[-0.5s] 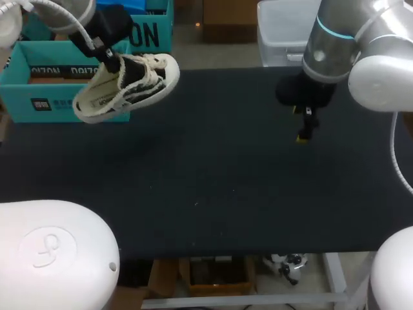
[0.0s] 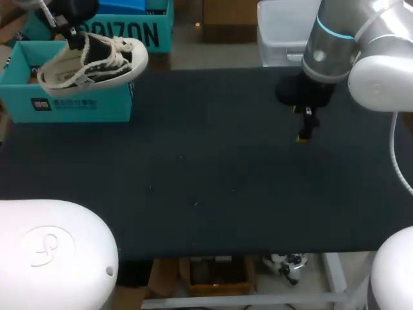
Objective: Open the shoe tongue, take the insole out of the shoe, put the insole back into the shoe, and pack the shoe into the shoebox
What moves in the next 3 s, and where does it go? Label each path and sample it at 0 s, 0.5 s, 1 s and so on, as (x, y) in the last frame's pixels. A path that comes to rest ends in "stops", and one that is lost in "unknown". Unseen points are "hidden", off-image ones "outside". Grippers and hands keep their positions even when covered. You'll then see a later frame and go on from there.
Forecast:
black and white canvas shoe: (93, 67) (70, 57) (66, 58) (73, 66) (77, 72) (78, 75) (79, 77)
robot's left gripper: (85, 44) (57, 32) (64, 36) (71, 50) (77, 57) (83, 43) (92, 42)

